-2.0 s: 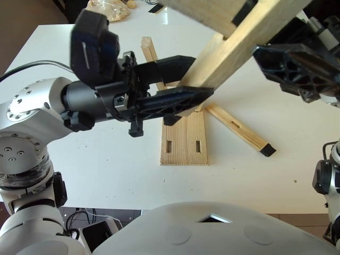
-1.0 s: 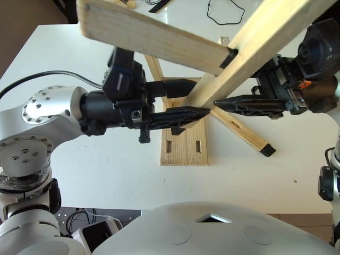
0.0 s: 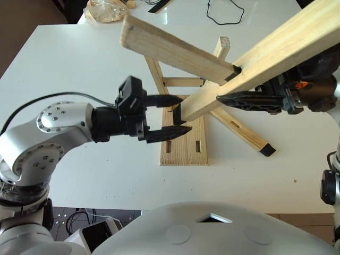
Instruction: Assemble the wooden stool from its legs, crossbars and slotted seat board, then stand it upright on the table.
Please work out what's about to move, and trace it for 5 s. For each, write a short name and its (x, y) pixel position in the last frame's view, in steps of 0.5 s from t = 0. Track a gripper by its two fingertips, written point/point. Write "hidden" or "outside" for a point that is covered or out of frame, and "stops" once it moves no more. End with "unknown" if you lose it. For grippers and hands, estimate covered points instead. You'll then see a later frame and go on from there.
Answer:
wooden stool leg: (158, 76) (158, 76) (158, 76) (154, 78) (150, 80) (149, 82) stops
wooden stool leg: (211, 75) (211, 75) (211, 75) (208, 74) (204, 74) stops
wooden stool leg: (255, 63) (242, 95) (229, 127) (229, 129) (228, 131) (228, 129) (228, 129) (228, 131) stops
wooden stool leg: (240, 129) (240, 129) (240, 129) (240, 129) (240, 129) (240, 129) (240, 129) (240, 129) (241, 127) (243, 118) (245, 109)
short wooden crossbar: (184, 82) (184, 82) (184, 82) (180, 83) (177, 83) stops
short wooden crossbar: (178, 51) (183, 91) (188, 132) (188, 135) (189, 139) stops
left gripper: (183, 99)/(192, 128) (167, 116)/(175, 140) (150, 133)/(157, 152) (151, 135)/(159, 153) (152, 136)/(160, 154) (151, 135)/(160, 152) (152, 134)/(160, 151) (150, 133)/(159, 150) (144, 126)/(155, 142) (132, 89)/(148, 104) (120, 52)/(142, 67)
right gripper: (228, 78)/(216, 98) (221, 103)/(213, 121) (214, 128)/(210, 145) (211, 129)/(211, 146) (208, 131)/(211, 146) (208, 130)/(212, 145) (208, 131)/(212, 146) (223, 128)/(222, 147) (253, 117)/(243, 141) (257, 115)/(247, 134) (262, 113)/(251, 126)

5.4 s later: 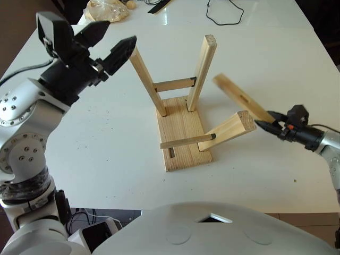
wooden stool leg: (227, 131) (227, 131) (228, 131) (228, 131) (228, 131) (228, 131) (228, 131) (228, 131) (231, 128) (236, 125) (239, 122)
wooden stool leg: (246, 102) (242, 74) (238, 46) (225, 32) (201, 38) (198, 36) (164, 17) (110, 61) (108, 91) (120, 113) (132, 133)
short wooden crossbar: (188, 141) (188, 141) (188, 141) (188, 141) (188, 141) (188, 141) (188, 141) (188, 141) (192, 140) (197, 138) (201, 137)
left gripper: (110, 22)/(136, 37) (153, 13)/(180, 28) (197, 5)/(223, 20) (225, 6)/(246, 25) (230, 22)/(237, 49) (219, 18)/(227, 39) (165, 3)/(185, 7) (132, 54)/(144, 69) (135, 84)/(142, 103) (145, 104)/(151, 123) (154, 122)/(159, 141)
right gripper: (265, 112)/(254, 121) (262, 88)/(254, 105) (258, 65)/(253, 89) (250, 57)/(247, 84) (236, 71)/(235, 97) (232, 60)/(236, 88) (256, 51)/(256, 75) (275, 63)/(271, 84) (274, 71)/(269, 91) (268, 77)/(263, 96) (263, 81)/(258, 99)

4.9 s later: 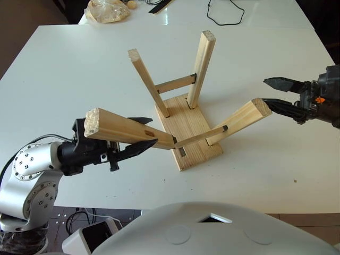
slotted wooden seat board: (189, 132) (189, 132) (189, 132) (189, 132) (188, 132) (186, 133) (186, 131) (185, 126) (184, 118) (183, 115) (183, 116)
wooden stool leg: (149, 84) (149, 84) (149, 84) (149, 84) (149, 84) (148, 84) (148, 82) (147, 78) (146, 71) stops
wooden stool leg: (201, 70) (201, 70) (201, 70) (201, 70) (201, 70) (200, 72) (201, 71) (198, 66) (194, 59) (192, 56) (190, 57)
wooden stool leg: (239, 122) (239, 122) (239, 122) (239, 122) (238, 123) (235, 126) (233, 125) (231, 117) (227, 104) (225, 98) (224, 98)
wooden stool leg: (130, 131) (138, 139) (146, 146) (149, 149) (150, 144) (154, 145) (157, 144) (160, 137) (164, 124) (165, 120) (165, 120)
short wooden crossbar: (176, 83) (176, 83) (176, 83) (176, 83) (176, 84) (175, 84) (175, 83) (174, 78) (171, 71) (170, 69) (168, 70)
short wooden crossbar: (201, 137) (201, 137) (201, 137) (201, 137) (200, 137) (196, 139) (195, 138) (194, 131) (193, 119) (193, 114) (193, 114)
left gripper: (153, 120)/(158, 140) (159, 127)/(164, 147) (164, 135)/(169, 153) (166, 138)/(171, 156) (166, 134)/(172, 151) (170, 135)/(175, 153) (173, 135)/(177, 152) (175, 128)/(180, 145) (176, 117)/(181, 132) (176, 113)/(182, 127) (175, 113)/(181, 127)
right gripper: (263, 81)/(259, 99) (262, 80)/(257, 99) (260, 80)/(256, 98) (259, 81)/(256, 99) (260, 83)/(256, 102) (258, 86)/(253, 105) (256, 87)/(252, 105) (239, 79)/(232, 100) (213, 65)/(199, 90) (189, 82)/(175, 103) (204, 79)/(190, 94)

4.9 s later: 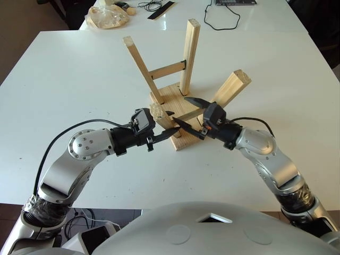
slotted wooden seat board: (183, 116) (183, 116) (183, 115) (185, 115) (183, 114) (184, 113) (183, 115) (182, 120) (182, 121) (177, 130) (176, 132)
wooden stool leg: (144, 71) (144, 70) (143, 70) (148, 68) (146, 67) (146, 67) (147, 67) (142, 74) (141, 75) (127, 102) (123, 108)
wooden stool leg: (190, 57) (190, 57) (189, 55) (194, 56) (192, 56) (193, 55) (193, 56) (189, 59) (189, 59) (166, 70) (161, 72)
wooden stool leg: (165, 120) (165, 120) (165, 118) (170, 114) (166, 113) (168, 112) (165, 115) (169, 125) (170, 127) (191, 144) (196, 148)
short wooden crossbar: (168, 70) (168, 70) (167, 69) (172, 68) (170, 67) (171, 67) (171, 68) (167, 73) (166, 74) (151, 92) (147, 96)
short wooden crossbar: (193, 114) (193, 113) (192, 113) (197, 112) (193, 110) (195, 109) (194, 113) (197, 119) (197, 120) (205, 123) (207, 123)
left gripper: (175, 113)/(181, 127) (175, 112)/(181, 126) (175, 111)/(182, 126) (180, 109)/(186, 123) (176, 108)/(182, 123) (178, 107)/(184, 121) (171, 115)/(180, 130) (159, 133)/(166, 151) (166, 106)/(175, 122) (184, 102)/(194, 118) (175, 125)/(184, 143)
right gripper: (184, 98)/(173, 117) (284, 0)/(260, 0) (235, 49)/(215, 64) (251, 70)/(235, 87) (234, 68)/(215, 74) (242, 63)/(224, 72) (232, 72)/(214, 80) (237, 111)/(230, 126) (224, 133)/(222, 152) (222, 123)/(219, 140) (223, 122)/(219, 139)

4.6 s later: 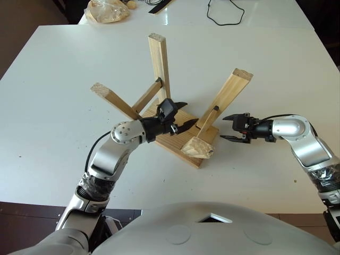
slotted wooden seat board: (176, 132) (176, 132) (176, 132) (179, 133) (189, 135) (189, 135) (190, 137) (192, 140) (192, 142) (192, 146) (189, 146)
wooden stool leg: (123, 108) (123, 108) (124, 108) (129, 113) (144, 130) (145, 128) (148, 119) (150, 110) (151, 104) (147, 105) (148, 91)
wooden stool leg: (161, 72) (161, 72) (161, 72) (161, 75) (160, 82) (161, 83) (161, 84) (161, 85) (160, 88) (156, 94) (158, 103)
wooden stool leg: (225, 98) (225, 98) (225, 98) (227, 96) (232, 88) (232, 88) (229, 88) (227, 87) (223, 88) (218, 90) (213, 101)
wooden stool leg: (196, 148) (196, 148) (196, 148) (206, 146) (239, 139) (240, 137) (244, 125) (248, 114) (249, 105) (242, 100) (231, 89)
short wooden crossbar: (147, 96) (147, 96) (147, 96) (150, 99) (157, 110) (158, 109) (159, 104) (159, 100) stops
short wooden crossbar: (207, 123) (207, 123) (207, 123) (212, 122) (225, 117) (226, 116) (228, 110) (230, 105) (229, 101) (223, 99) (218, 98)
left gripper: (188, 104)/(199, 119) (160, 121)/(171, 137) (104, 105)/(119, 116) (122, 111)/(138, 125) (131, 125)/(145, 137) (131, 128)/(146, 140) (132, 131)/(146, 144) (133, 133)/(146, 148) (134, 137)/(145, 152) (133, 140)/(143, 157) (127, 133)/(136, 152)
right gripper: (222, 119)/(219, 136) (223, 124)/(219, 141) (225, 133)/(222, 150) (225, 131)/(224, 150) (231, 125)/(230, 143) (237, 135)/(234, 150) (239, 135)/(237, 152) (241, 136)/(239, 155) (243, 135)/(242, 156) (243, 133)/(242, 155) (246, 127)/(244, 151)

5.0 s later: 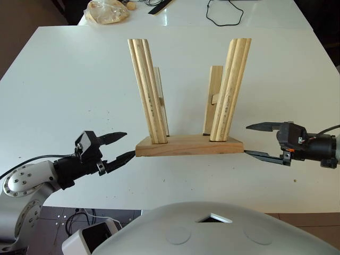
slotted wooden seat board: (189, 146) (188, 151) (190, 157) (190, 156) (191, 155) (191, 152) (192, 149) (195, 133) (194, 110) (182, 103) (167, 77)
wooden stool leg: (148, 91) (150, 100) (154, 105) (154, 105) (156, 103) (152, 102) (148, 101) (144, 82) (137, 73) (142, 78) (139, 66)
wooden stool leg: (158, 103) (158, 122) (161, 127) (161, 127) (162, 126) (161, 126) (160, 125) (158, 124) hidden hidden hidden
wooden stool leg: (213, 101) (212, 120) (214, 127) (214, 127) (215, 126) (214, 123) (214, 120) (222, 118) hidden hidden hidden
wooden stool leg: (231, 89) (222, 98) (224, 105) (224, 105) (225, 103) (222, 98) (220, 90) (230, 72) (234, 61) (218, 69) (199, 53)
short wooden crossbar: (157, 99) (156, 113) (158, 118) (159, 118) (160, 116) (158, 116) (156, 115) hidden hidden hidden hidden
short wooden crossbar: (218, 98) (216, 111) (217, 118) (217, 118) (218, 117) (217, 113) (216, 107) hidden hidden hidden hidden
left gripper: (127, 133)/(136, 152) (125, 136)/(132, 155) (133, 147)/(141, 167) (140, 149)/(148, 168) (152, 146)/(158, 163) (155, 152)/(161, 164) (156, 154)/(162, 166) (149, 151)/(155, 166) (136, 150)/(141, 166) (131, 142)/(136, 149) (132, 120)/(138, 120)
right gripper: (246, 127)/(244, 151) (245, 127)/(244, 152) (240, 141)/(242, 166) (235, 148)/(233, 171) (229, 147)/(226, 166) (229, 149)/(226, 162) (232, 145)/(229, 157) (247, 145)/(244, 157) (270, 142)/(268, 154) (273, 184)/(284, 198) (273, 200)/(291, 216)

